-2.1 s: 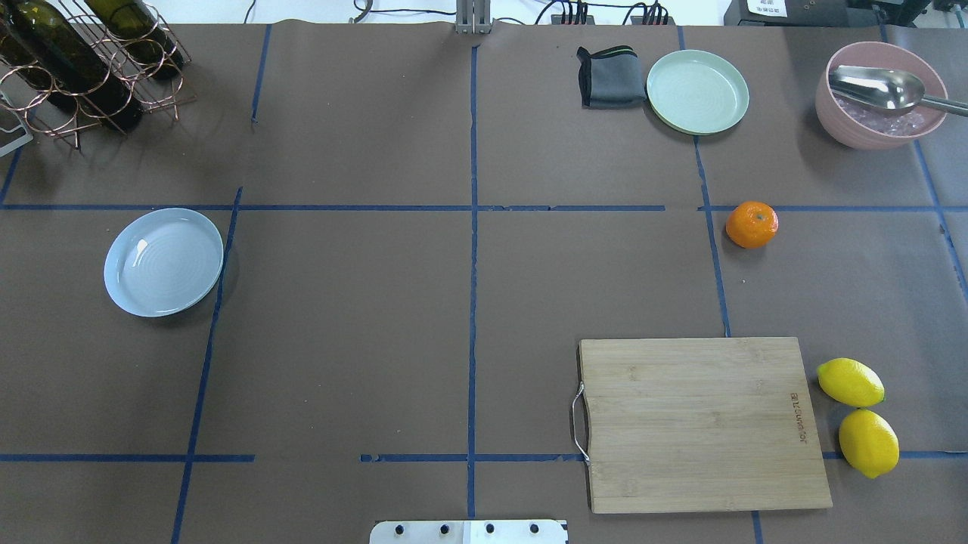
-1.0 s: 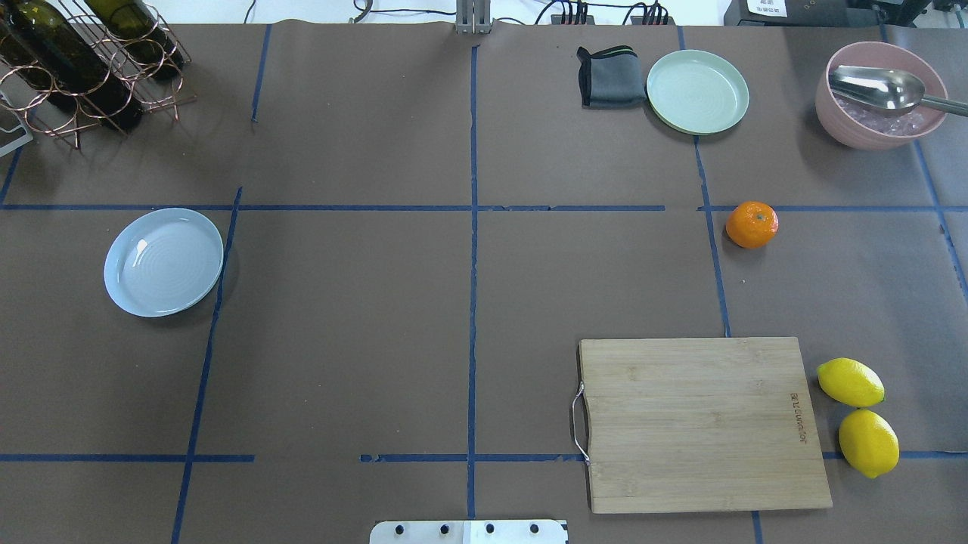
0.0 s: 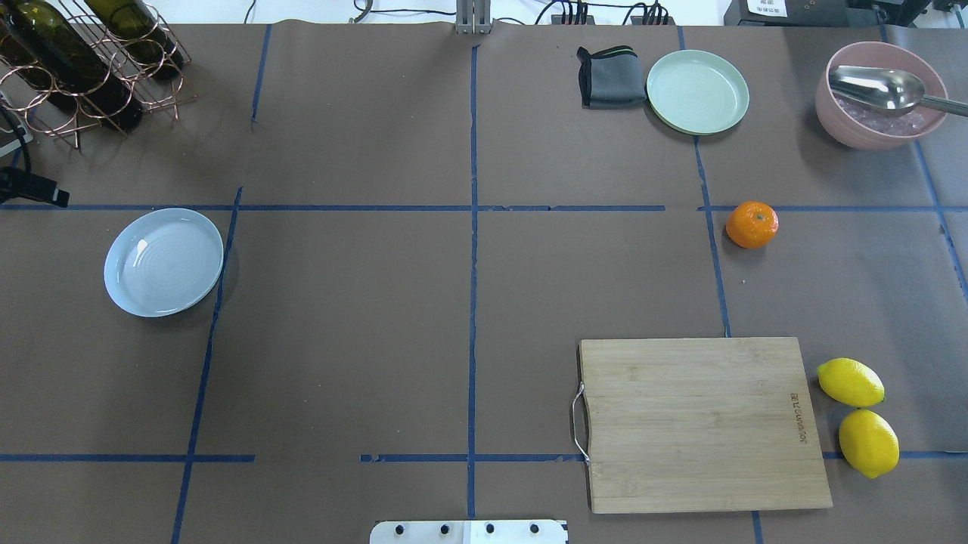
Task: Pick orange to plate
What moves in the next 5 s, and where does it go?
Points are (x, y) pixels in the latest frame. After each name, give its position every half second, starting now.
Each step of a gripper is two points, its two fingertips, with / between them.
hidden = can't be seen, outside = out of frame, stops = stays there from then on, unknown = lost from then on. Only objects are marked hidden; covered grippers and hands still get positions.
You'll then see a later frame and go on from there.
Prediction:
light blue plate: (163, 261) (163, 261) (163, 261) (163, 261) (165, 262) (172, 262) (224, 250) (346, 224) (455, 231) (473, 252) (475, 259)
robot's left gripper: (8, 191)/(62, 199) (63, 221)/(116, 224) (85, 240)/(135, 242) (94, 248)/(140, 251) (100, 251)/(140, 255) (122, 254)/(124, 254) (114, 229)/(116, 229) (223, 170)/(225, 169) (398, 247)/(399, 246) (419, 270)/(421, 270) (412, 265)/(429, 258)
robot's right gripper: outside outside outside outside outside outside outside outside outside outside (887, 191)/(946, 199)

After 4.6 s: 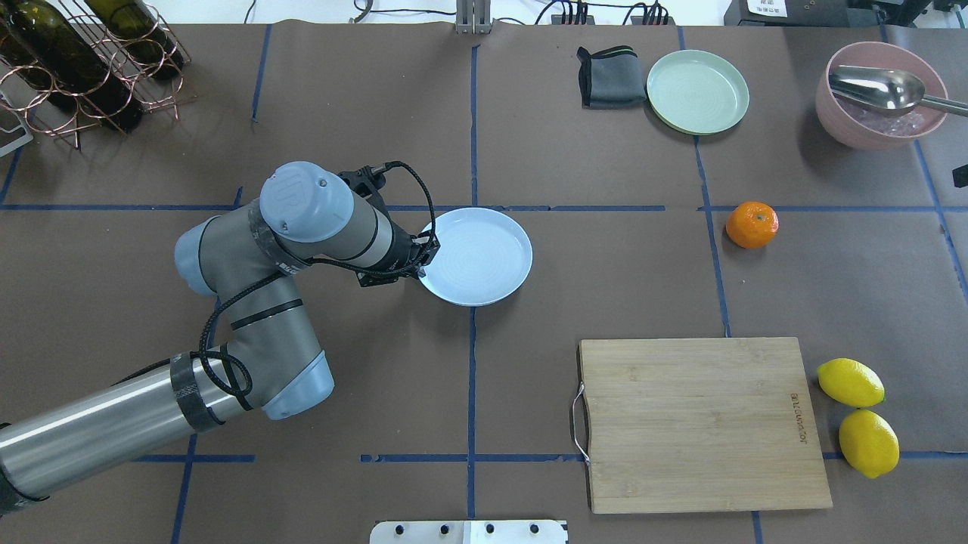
orange: (752, 225) (752, 225) (752, 225) (752, 225) (752, 225) (752, 225) (752, 225) (755, 224) (756, 211) (693, 170) (597, 177)
robot's left gripper: (419, 272)/(421, 271) (399, 257)/(433, 245) (352, 226)/(408, 212) (343, 221)/(400, 207) (342, 221)/(399, 207) (341, 219)/(398, 205) (340, 218)/(397, 204) (341, 218)/(398, 204) (339, 215)/(396, 200) (333, 205)/(390, 189) (290, 194)/(349, 185)
robot's right gripper: (955, 181)/outside (858, 199)/(918, 206) (778, 222)/(834, 227) (747, 241)/(801, 242) (728, 245)/(781, 245) (729, 243)/(781, 240) (725, 232)/(777, 230) (726, 228)/(779, 225) (729, 215)/(771, 214) (678, 165)/(722, 171) (559, 172)/(606, 183)

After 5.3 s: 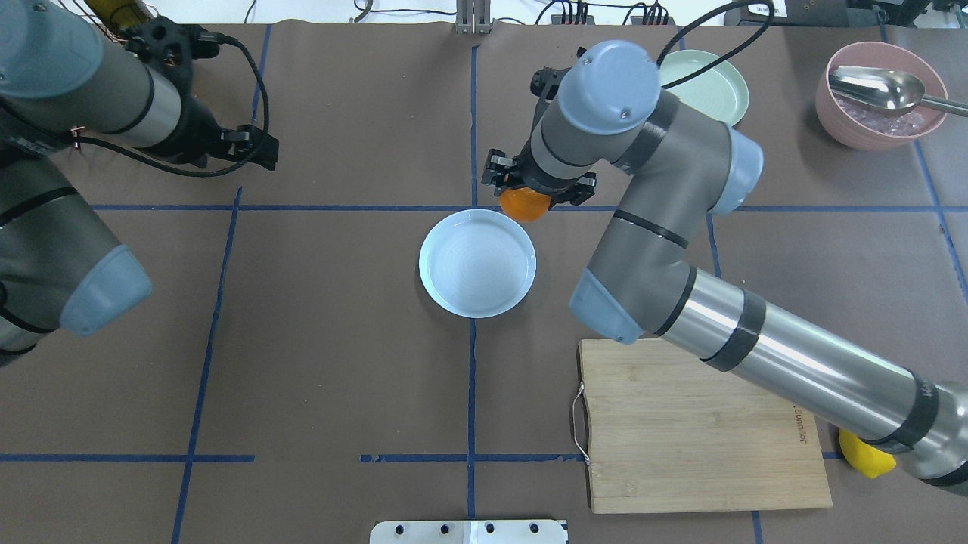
orange: (525, 196) (483, 243) (474, 249) (475, 240) (490, 240) stops
robot's left gripper: (207, 160)/(270, 163) (119, 144)/(184, 158) (54, 138)/(120, 156) (12, 123)/(81, 139) outside outside outside outside outside outside outside
robot's right gripper: (499, 193)/(545, 204) (456, 243)/(501, 250) (457, 248)/(502, 255) (473, 217)/(531, 227) (638, 166)/(707, 163) (860, 148)/(927, 133) outside outside outside outside outside

